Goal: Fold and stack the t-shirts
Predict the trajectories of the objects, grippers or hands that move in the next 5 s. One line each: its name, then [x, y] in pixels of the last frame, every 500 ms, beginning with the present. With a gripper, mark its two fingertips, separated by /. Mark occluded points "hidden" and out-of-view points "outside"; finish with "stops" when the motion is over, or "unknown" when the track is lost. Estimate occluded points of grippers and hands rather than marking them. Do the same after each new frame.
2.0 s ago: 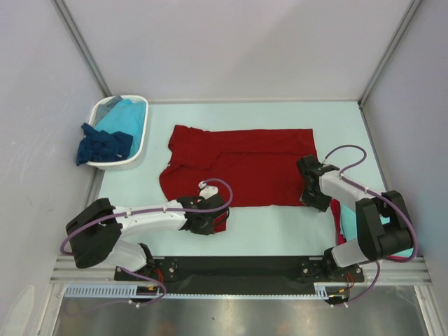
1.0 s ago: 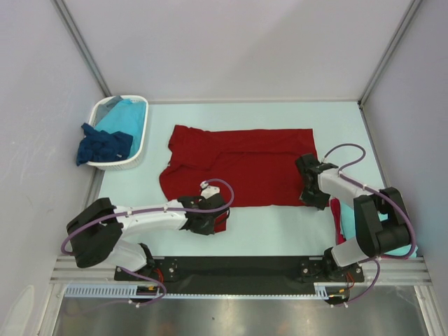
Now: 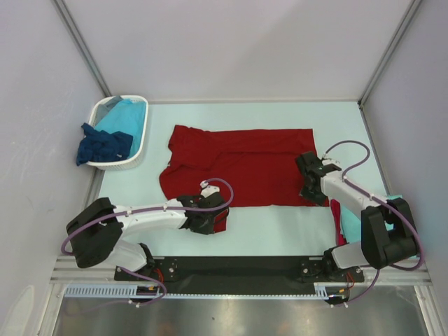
robot's right gripper: [309, 198]/[317, 202] [308, 203]/[321, 209] [309, 203]/[309, 203] [306, 201]/[318, 207] [311, 199]/[324, 206] [312, 202]/[328, 209] [313, 202]/[314, 203] [313, 201]/[326, 208] [319, 206]/[331, 214] [318, 205]/[327, 211] [320, 206]/[323, 208]

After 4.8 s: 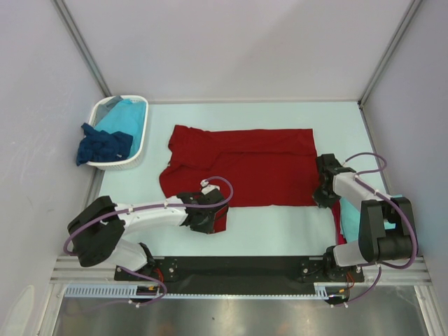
dark red t-shirt: [239, 171] [239, 171] [239, 171] [239, 171] [239, 171] [239, 171] [239, 171] [239, 169] [239, 164] [239, 161] [239, 159]
robot's left gripper: [206, 230]/[206, 230] [206, 230]/[206, 230] [206, 230]/[206, 230] [206, 230]/[206, 230] [206, 230]/[206, 230] [206, 230]/[206, 230] [206, 230]/[206, 230] [205, 208]/[205, 208] [198, 190]/[198, 190] [191, 177]/[191, 177] [190, 157]/[190, 157]
robot's right gripper: [321, 206]/[321, 206] [320, 204]/[329, 212] [318, 202]/[329, 210] [319, 194]/[330, 202] [320, 200]/[331, 209] [322, 202]/[323, 203] [323, 203]/[323, 203] [325, 194]/[325, 194] [328, 187]/[328, 187] [327, 184]/[327, 184] [323, 176]/[323, 176]

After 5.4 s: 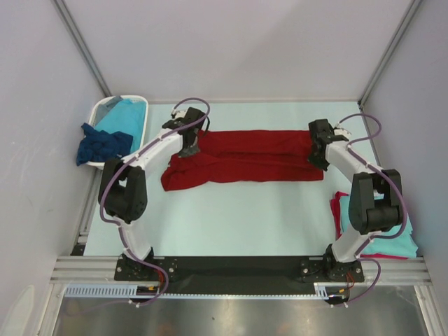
robot's left gripper: [186, 155]/[186, 155] [187, 152]/[187, 152] [186, 152]/[186, 152] [186, 152]/[186, 152] [178, 157]/[187, 155] [183, 165]/[193, 163] [184, 179]/[194, 177] [186, 160]/[195, 158] [185, 164]/[195, 162] [185, 170]/[195, 168] [185, 173]/[194, 172]
robot's right gripper: [319, 166]/[319, 166] [317, 161]/[317, 161] [313, 156]/[313, 156] [310, 153]/[311, 153] [305, 147]/[315, 153] [295, 162]/[305, 167] [297, 169]/[306, 174] [295, 131]/[304, 137] [295, 150]/[301, 153] [295, 150]/[301, 153] [293, 146]/[299, 149]

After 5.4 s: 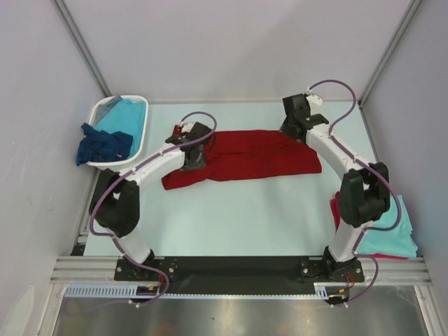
robot's left gripper: [188, 168]/[197, 166] [194, 169]/[201, 168] [187, 162]/[194, 161] [184, 163]/[192, 162] [183, 168]/[190, 167] [189, 167]/[189, 167] [187, 157]/[187, 157] [185, 158]/[188, 157] [185, 153]/[189, 152] [185, 156]/[190, 155] [185, 170]/[190, 169]
robot's right gripper: [288, 131]/[295, 135] [288, 153]/[294, 156] [286, 153]/[292, 156] [286, 155]/[292, 157] [284, 158]/[289, 160] [283, 158]/[289, 160] [283, 163]/[283, 163] [282, 172]/[282, 172] [280, 176]/[281, 176] [231, 170]/[239, 171] [230, 163]/[236, 163]

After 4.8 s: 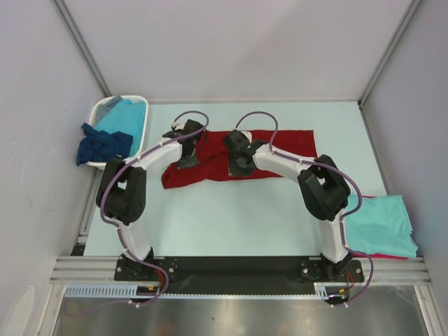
robot's left gripper: [184, 167]/[189, 166] [184, 172]/[188, 172] [179, 182]/[183, 182] [180, 188]/[184, 187] [177, 188]/[183, 187] [175, 185]/[182, 183] [172, 182]/[178, 181] [175, 184]/[178, 183] stops
robot's right gripper: [233, 174]/[240, 174] [221, 156]/[228, 156] [219, 157]/[225, 157] [211, 147]/[217, 147] [205, 153]/[211, 153] [204, 153]/[211, 153] [204, 153]/[211, 153] [204, 156]/[211, 156] [204, 155]/[210, 156] [205, 164]/[212, 165] [202, 158]/[209, 159]

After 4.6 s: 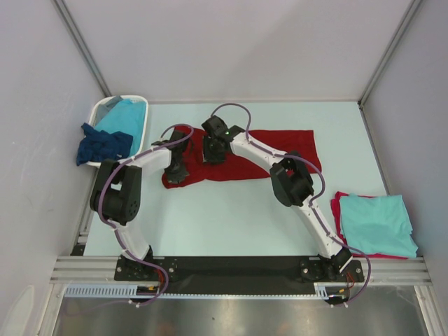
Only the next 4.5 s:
robot's right gripper: [204, 164]/[211, 164] [203, 156]/[207, 156] [204, 160]/[210, 160] [206, 161]/[208, 161] [207, 158]/[208, 159] [201, 158]/[213, 160] [200, 163]/[213, 164] [201, 162]/[213, 163] [202, 157]/[214, 159] [203, 154]/[214, 156]

